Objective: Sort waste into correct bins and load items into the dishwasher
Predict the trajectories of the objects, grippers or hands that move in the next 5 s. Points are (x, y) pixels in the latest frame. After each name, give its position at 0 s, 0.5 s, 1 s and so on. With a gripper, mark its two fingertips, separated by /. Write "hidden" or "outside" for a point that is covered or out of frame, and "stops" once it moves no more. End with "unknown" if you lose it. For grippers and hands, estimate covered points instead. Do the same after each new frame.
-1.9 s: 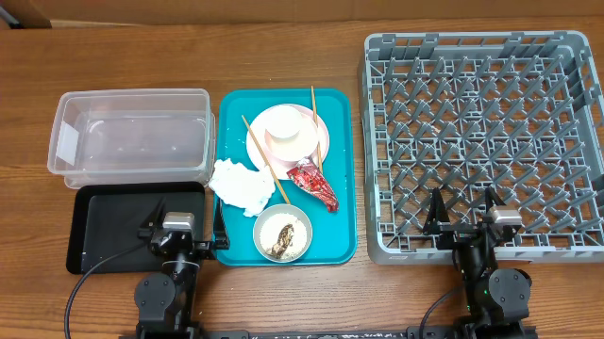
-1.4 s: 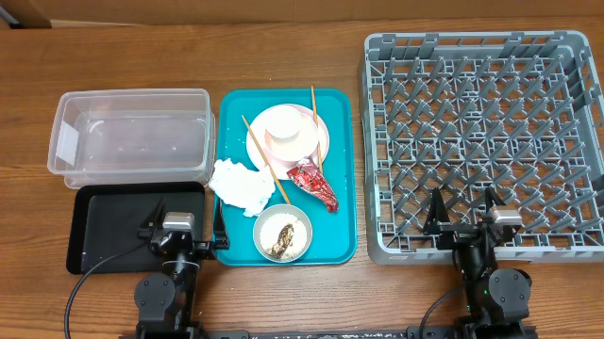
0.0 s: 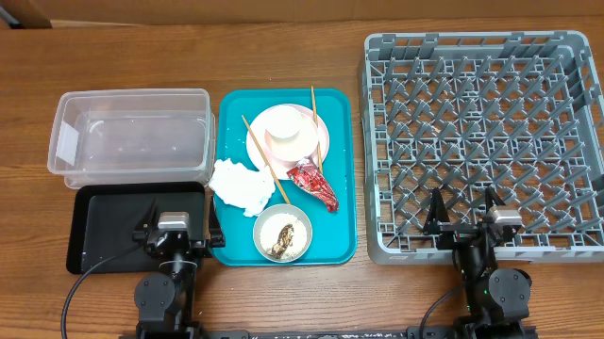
robot's left gripper: (159, 200)/(210, 198) (169, 198)/(221, 201) (168, 200)/(224, 210) (199, 175)/(245, 172) (230, 183)/(230, 183) (229, 178)/(252, 173) (231, 183)/(257, 178) (233, 193)/(263, 187) (235, 199)/(272, 191) (239, 203)/(269, 197) (254, 201)/(255, 200)

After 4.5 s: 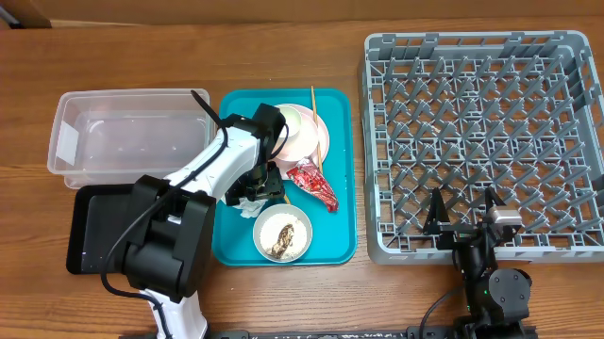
crumpled white napkin: (243, 189) (243, 191) (240, 180) (201, 148) (158, 130) (152, 142) (149, 149) stops
robot's left gripper: (239, 203)/(269, 197) (254, 201)/(255, 200) (254, 186)/(254, 186) (218, 134)/(220, 134) (148, 125)/(150, 124) (147, 135)/(150, 134) (147, 147)/(169, 138) (204, 124)/(230, 116) (298, 156)/(323, 151) (320, 190)/(344, 182) (314, 202)/(334, 191)

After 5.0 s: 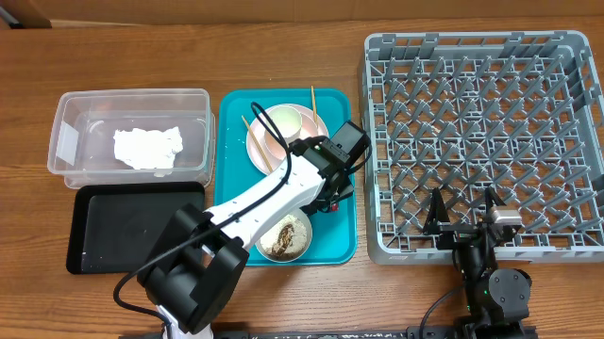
red foil wrapper: (313, 184) (313, 184) (313, 184) hidden hidden hidden hidden hidden hidden hidden (156, 164)
robot's left gripper: (314, 202)/(334, 191) (314, 202)/(334, 191) (317, 200)/(335, 191) (315, 200)/(331, 193) (319, 198)/(327, 194) (326, 199)/(326, 199) (331, 165)/(331, 165) (225, 148)/(225, 148) (164, 148)/(165, 146) (157, 153)/(171, 137) (192, 142)/(192, 142)

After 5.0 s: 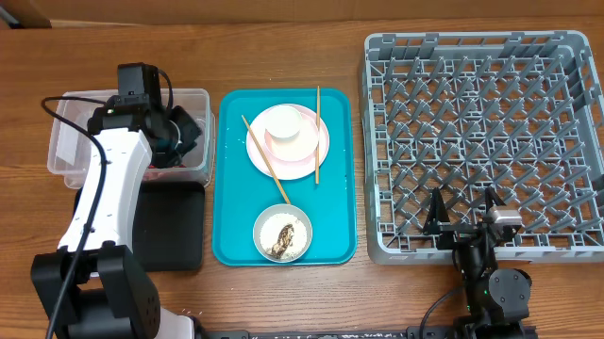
small grey bowl: (282, 233) (282, 233) (282, 233) (282, 233) (282, 233) (282, 233) (282, 233) (275, 232) (265, 230) (257, 229) (257, 229)
white rice: (282, 235) (282, 235) (282, 235) (282, 235) (282, 235) (282, 235) (282, 235) (275, 235) (266, 234) (258, 233) (258, 233)
robot's left gripper: (192, 142)/(192, 142) (243, 168)/(243, 168) (309, 200)/(309, 200) (330, 228)/(333, 228) (317, 236)/(320, 236) (306, 231)/(315, 232) (305, 231)/(316, 233) (302, 237)/(309, 238) (274, 226)/(290, 230) (274, 227)/(293, 231) (274, 226)/(285, 228)

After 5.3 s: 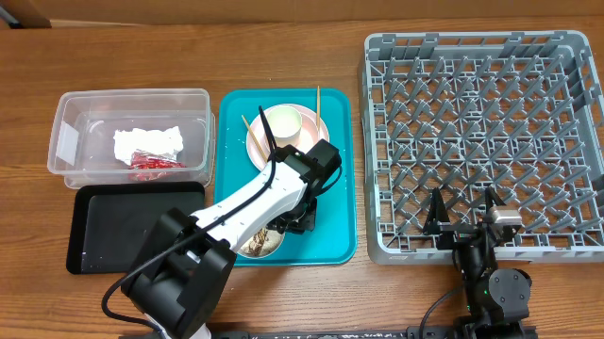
small grey bowl: (257, 229) (257, 230) (256, 230) (254, 227) (253, 220) (251, 213) (223, 209) (194, 206) (167, 200) (153, 201) (141, 204)
brown food scrap: (258, 238) (258, 239) (257, 240) (256, 237) (255, 230) (254, 223) (224, 217) (194, 212) (164, 206) (148, 211) (136, 219)
white rice: (258, 233) (257, 233) (256, 234) (255, 231) (254, 224) (252, 217) (223, 212) (193, 208) (164, 204) (149, 207) (138, 213)
robot's left gripper: (278, 226)/(288, 228) (283, 238)/(284, 238) (280, 240)/(280, 240) (277, 236)/(281, 237) (278, 236)/(278, 236) (280, 218)/(280, 218) (249, 200)/(249, 200) (216, 195)/(217, 195) (181, 185)/(181, 185) (161, 189)/(161, 189) (140, 191)/(140, 191)

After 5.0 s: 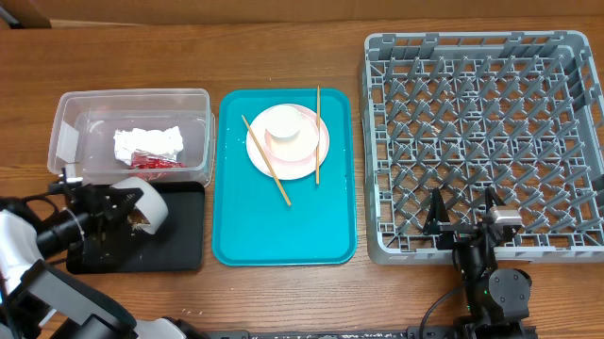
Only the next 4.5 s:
small grey bowl: (141, 204) (137, 200) (142, 200) (143, 197) (143, 193) (148, 192) (156, 190) (194, 187) (226, 203) (257, 218)
brown food scrap: (136, 219) (116, 246) (111, 252) stops
white rice: (138, 213) (134, 238) (139, 245) (143, 243) (145, 240) stops
robot's left gripper: (140, 191)/(140, 191) (135, 189)/(135, 189) (137, 188)/(137, 188) (139, 187)/(139, 187) (137, 183)/(137, 182) (138, 181)/(137, 181) (153, 181)/(153, 181) (194, 179)/(194, 179) (232, 179)/(232, 179) (290, 210)/(291, 210)

